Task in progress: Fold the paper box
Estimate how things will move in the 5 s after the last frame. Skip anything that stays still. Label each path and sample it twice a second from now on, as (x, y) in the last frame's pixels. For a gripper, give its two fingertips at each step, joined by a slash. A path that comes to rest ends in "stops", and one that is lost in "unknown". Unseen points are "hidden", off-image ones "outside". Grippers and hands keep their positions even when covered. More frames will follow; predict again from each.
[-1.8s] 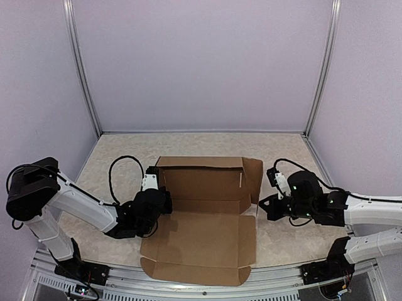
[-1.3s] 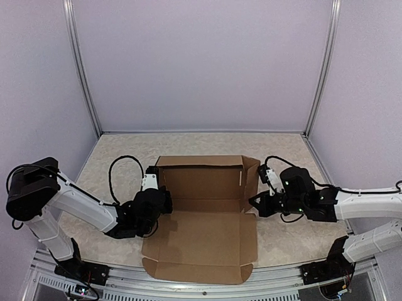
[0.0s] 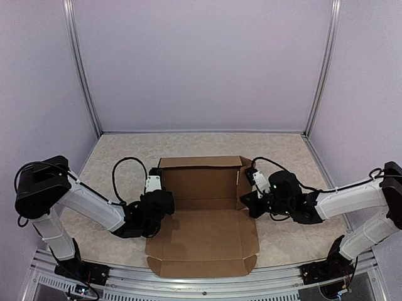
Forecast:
robot's right gripper: (241, 199)/(241, 199) (245, 196)/(245, 196) (248, 196)/(255, 191) (257, 194)/(265, 187) (256, 192)/(264, 186) (248, 193)/(255, 188) (237, 197)/(245, 190) (233, 190)/(243, 185) (239, 180)/(241, 179) (235, 179)/(237, 179) (234, 178)/(235, 177)

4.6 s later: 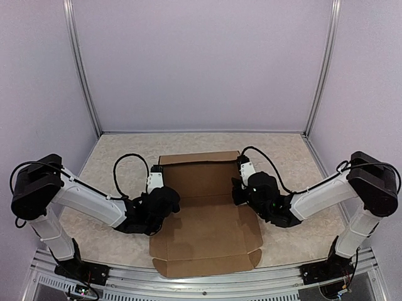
brown cardboard box: (204, 214) (204, 212) (204, 212) (203, 213) (202, 215) (201, 217) (201, 219) (200, 221) stops
robot's left gripper: (164, 188)/(165, 188) (163, 188)/(164, 188) (162, 187)/(163, 187) (160, 187)/(162, 187) (157, 190)/(173, 190) (139, 187)/(167, 186) (127, 165)/(148, 166) (165, 142)/(165, 142) (194, 159)/(194, 159) (202, 163)/(202, 163) (202, 163)/(202, 163)
robot's right gripper: (232, 180)/(237, 178) (235, 176)/(235, 176) (234, 173)/(234, 173) (232, 175)/(232, 175) (229, 178)/(230, 178) (223, 174)/(223, 174) (213, 171)/(214, 171) (205, 178)/(205, 177) (203, 179)/(203, 179) (202, 182)/(206, 178) (199, 176)/(204, 172)

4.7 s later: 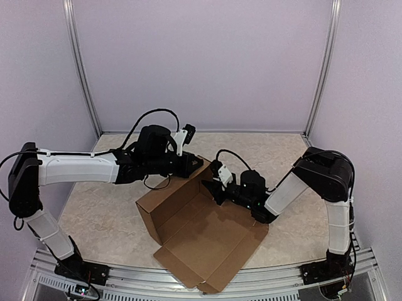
brown cardboard box: (200, 224) (201, 223) (202, 223) (202, 223) (202, 223) (202, 223) (202, 223) (201, 223) (199, 222) (196, 217) (191, 208)
robot's left gripper: (202, 163)/(202, 163) (202, 163)/(202, 163) (202, 162)/(202, 162) (198, 160)/(199, 160) (175, 146)/(194, 149) (150, 153)/(171, 157) (147, 160)/(168, 164) (150, 164)/(171, 168) (152, 166)/(173, 170) (147, 163)/(168, 167) (131, 154)/(153, 158)
robot's right gripper: (202, 182)/(206, 177) (201, 172)/(201, 172) (200, 180)/(209, 173) (215, 180)/(229, 169) (245, 184)/(264, 177) (262, 214)/(280, 216) (262, 232)/(275, 242) (259, 231)/(268, 241) (253, 227)/(258, 233) (257, 221)/(257, 221) (247, 188)/(247, 188)

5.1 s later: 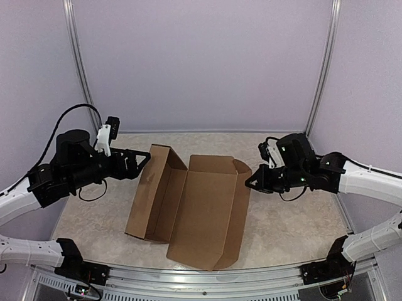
brown cardboard box: (190, 206) (208, 206) (232, 201) (238, 204) (235, 200) (232, 196) stops
robot's left gripper: (128, 153)/(149, 155) (124, 152)/(145, 155) (117, 148)/(136, 150) (119, 152)/(138, 155) (120, 155)/(139, 158) (128, 161)/(149, 165) (144, 173)/(165, 180) (163, 182)/(183, 199) (169, 188)/(184, 207) (182, 192)/(190, 204) (183, 194)/(189, 204)
robot's right gripper: (247, 183)/(247, 183) (255, 162)/(255, 162) (251, 141)/(251, 141) (226, 146)/(226, 146) (218, 151)/(218, 151) (207, 164)/(207, 156) (207, 161)/(210, 144) (227, 162)/(232, 145) (250, 167)/(259, 150) (256, 172)/(265, 157) (256, 176)/(266, 162)

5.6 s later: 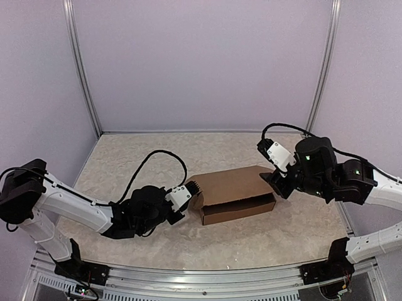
brown cardboard box: (234, 194) (229, 200) (225, 206) (219, 199) (215, 195) (214, 195) (214, 197) (213, 195) (214, 189) stops
robot's left gripper: (185, 191)/(190, 197) (188, 194)/(188, 194) (177, 183)/(177, 183) (169, 180)/(170, 181) (163, 181)/(163, 181) (163, 179)/(164, 179) (163, 180)/(163, 180) (165, 179)/(166, 179) (168, 170)/(169, 171) (172, 170)/(172, 170) (173, 173)/(173, 173)
robot's right gripper: (262, 174)/(272, 162) (272, 164)/(284, 155) (282, 159)/(297, 152) (278, 174)/(293, 168) (275, 182)/(286, 175) (267, 173)/(278, 159) (266, 177)/(271, 169) (266, 173)/(266, 173) (261, 171)/(261, 171) (257, 160)/(257, 160) (254, 163)/(254, 163)

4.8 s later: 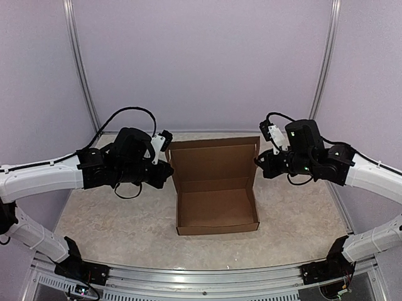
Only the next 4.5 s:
brown cardboard box: (215, 186) (215, 188) (216, 189) (220, 192) (223, 194) (221, 192) (220, 188) (220, 183) stops
robot's left gripper: (173, 172)/(173, 172) (175, 173)/(176, 174) (178, 174)/(178, 174) (179, 178)/(180, 178) (182, 193)/(183, 193) (178, 194)/(178, 194) (179, 188)/(180, 188) (182, 185)/(183, 185) (184, 190)/(189, 192) (181, 194)/(196, 202)
robot's right gripper: (255, 161)/(255, 161) (256, 167)/(256, 167) (254, 167)/(254, 167) (257, 176)/(257, 176) (262, 187)/(262, 187) (259, 196)/(264, 195) (258, 197)/(273, 193) (254, 169)/(269, 164) (236, 138)/(240, 137) (230, 150)/(230, 150)

